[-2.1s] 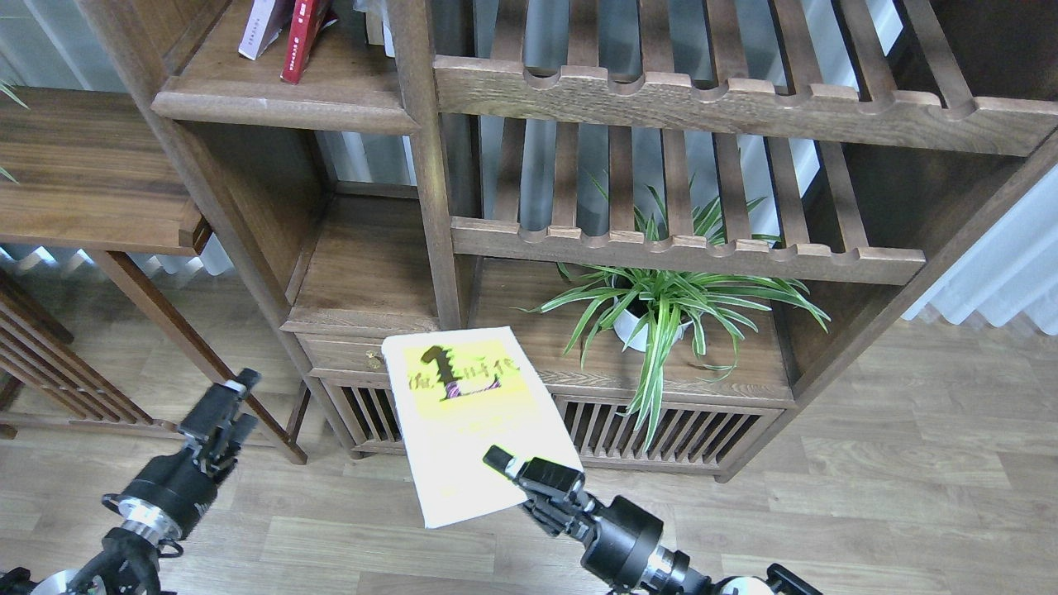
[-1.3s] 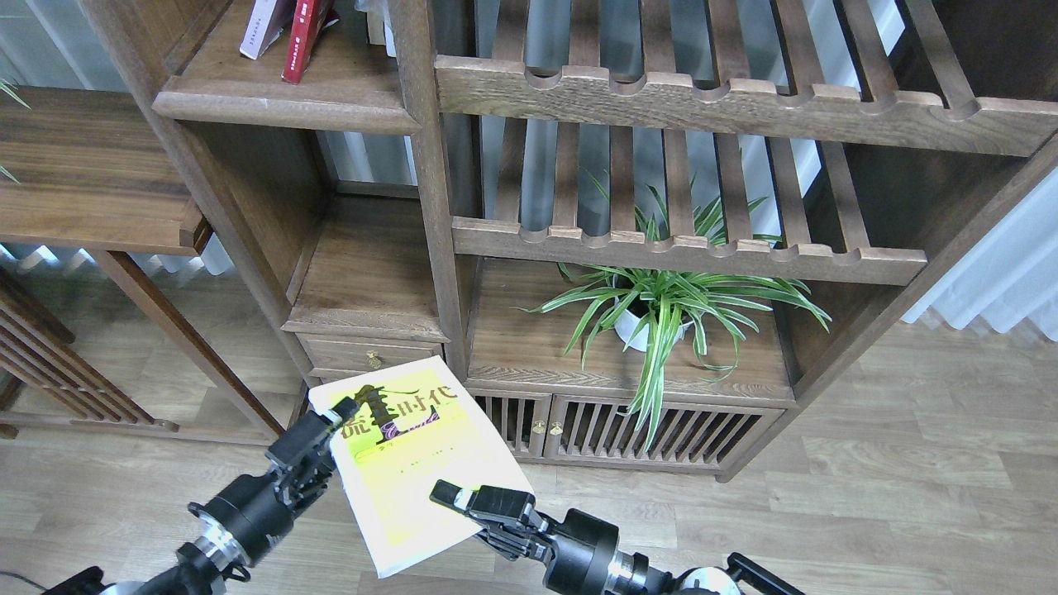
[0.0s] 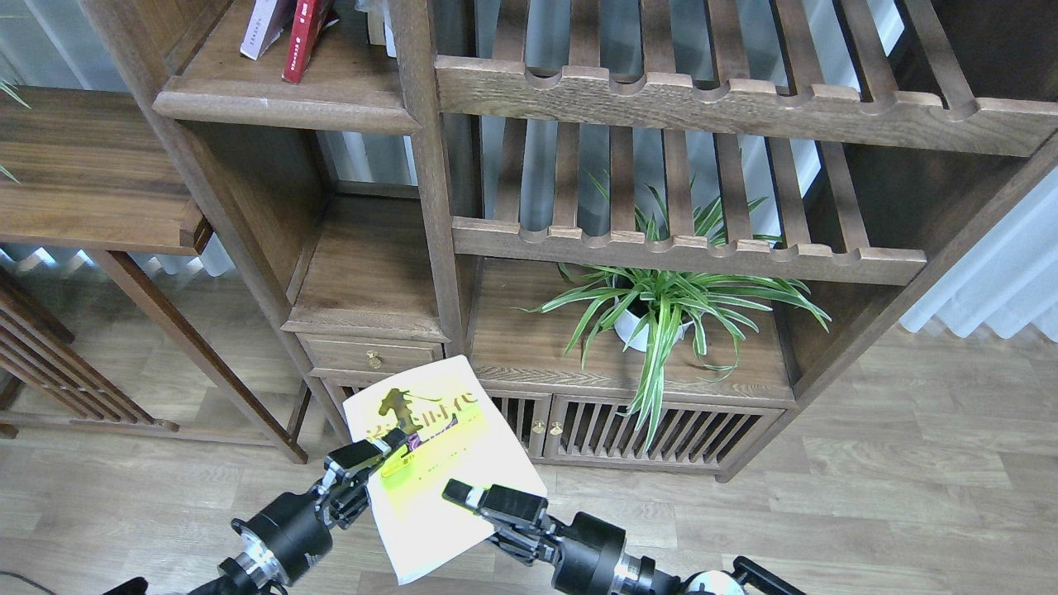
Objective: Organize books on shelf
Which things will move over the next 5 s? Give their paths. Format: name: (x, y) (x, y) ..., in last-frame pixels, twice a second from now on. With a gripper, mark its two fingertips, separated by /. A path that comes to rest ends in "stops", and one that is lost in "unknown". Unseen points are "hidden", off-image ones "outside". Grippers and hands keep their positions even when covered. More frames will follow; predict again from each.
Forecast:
yellow and white book: (441, 464) (272, 369) (89, 128) (59, 16) hidden hidden hidden hidden hidden hidden hidden
pale lavender book: (268, 20) (268, 20) (268, 20) (268, 20) (268, 20) (264, 19) (264, 17) (266, 17) (258, 14) (251, 10) (249, 8)
robot's left gripper: (404, 436)/(404, 436) (270, 356)/(270, 356) outside outside outside outside outside outside outside outside outside
robot's right gripper: (484, 452)/(443, 521) (521, 427)/(477, 486) (537, 404)/(492, 459) (530, 403)/(485, 459) (527, 404)/(481, 460) (528, 407)/(482, 462) (533, 411)/(487, 465) (534, 411)/(488, 465) (534, 410)/(488, 464) (534, 410)/(488, 464) (554, 373)/(503, 422)

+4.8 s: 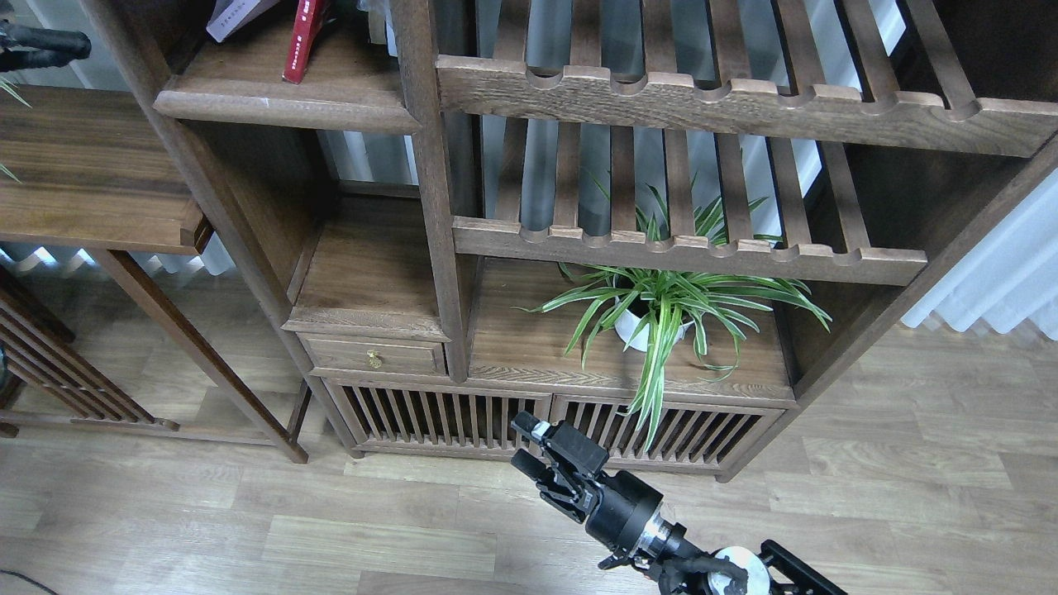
yellow and white book: hidden hidden (278, 3) (278, 3) (278, 3) (278, 3) (278, 3) hidden hidden (206, 0) (242, 2)
robot's right gripper: (544, 395)/(496, 446) (564, 357)/(512, 403) (581, 344)/(528, 387) (581, 346)/(528, 389) (582, 348)/(528, 391) (583, 352)/(530, 394) (583, 354)/(530, 396) (586, 353)/(532, 395) (597, 343)/(543, 382) (597, 344)/(542, 383) (599, 356)/(545, 395)

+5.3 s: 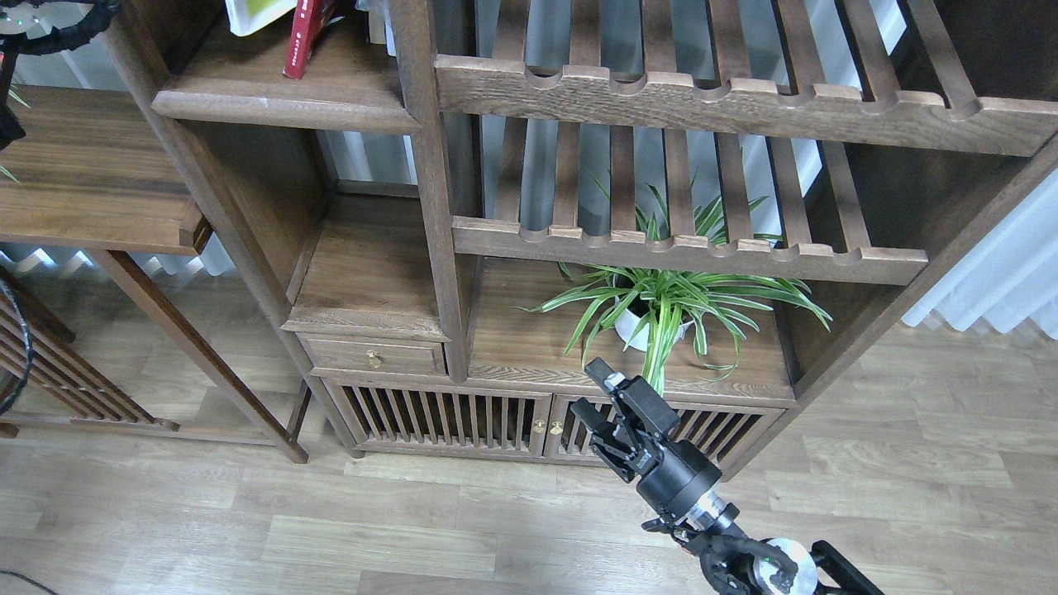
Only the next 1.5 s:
yellow and white book: (261, 3) (255, 18) stops
robot's right gripper: (607, 360)/(553, 400) (611, 359)/(557, 399) (629, 351)/(574, 392) (643, 309)/(581, 359)

